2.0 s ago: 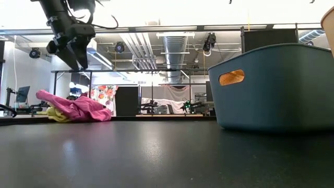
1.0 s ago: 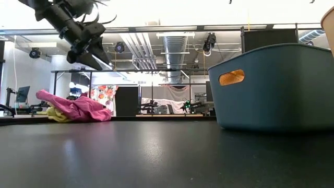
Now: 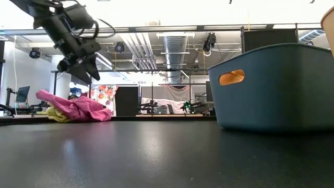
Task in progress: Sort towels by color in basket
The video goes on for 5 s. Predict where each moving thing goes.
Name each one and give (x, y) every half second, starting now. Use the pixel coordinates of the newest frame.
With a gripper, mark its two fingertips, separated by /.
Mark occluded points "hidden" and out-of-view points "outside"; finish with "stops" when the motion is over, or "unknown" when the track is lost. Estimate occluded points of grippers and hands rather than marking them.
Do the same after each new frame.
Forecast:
pink towel: (79, 108) (79, 108) (80, 109) (97, 100) (120, 54) (139, 11) (142, 1) (150, 5) hidden hidden hidden
left gripper: (90, 84)/(99, 80) (80, 95)/(92, 96) (76, 105)/(87, 109) (93, 89)/(98, 90) outside outside outside outside outside outside (90, 31)/(88, 15)

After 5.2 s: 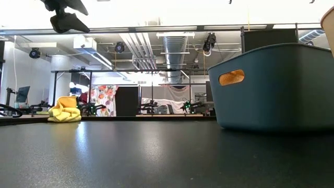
yellow towel: (65, 110) (65, 110) (65, 110) (65, 110) (65, 110) (65, 111) (66, 112) (69, 114) (110, 106) (171, 43) hidden
left gripper: (90, 31)/(88, 15) (77, 48)/(84, 35) (73, 55)/(81, 44) (69, 62)/(79, 54) (66, 69)/(79, 65) (64, 79)/(80, 78) (65, 96)/(81, 101) (69, 111)/(83, 119) (108, 96)/(113, 99) outside outside

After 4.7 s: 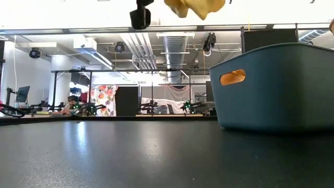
beige basket: (332, 28) (332, 28) (332, 29) (330, 35) (327, 40) (326, 44) (326, 43) stops

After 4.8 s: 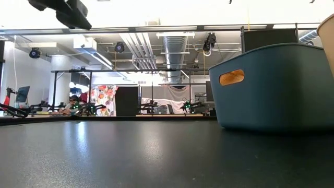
left gripper: (89, 30)/(91, 27) (109, 44)/(111, 41) (119, 52)/(122, 49) (109, 57)/(112, 54) (93, 65)/(95, 62) (87, 62)/(89, 59) (82, 60)/(84, 57) (82, 63)/(84, 60) (84, 54)/(86, 52) (86, 52)/(87, 49) (86, 55)/(87, 52)
right gripper: outside outside (217, 16)/(213, 4) (232, 36)/(227, 18) (253, 45)/(250, 30) (270, 44)/(272, 31) (281, 43)/(286, 32) (267, 44)/(267, 40) stops

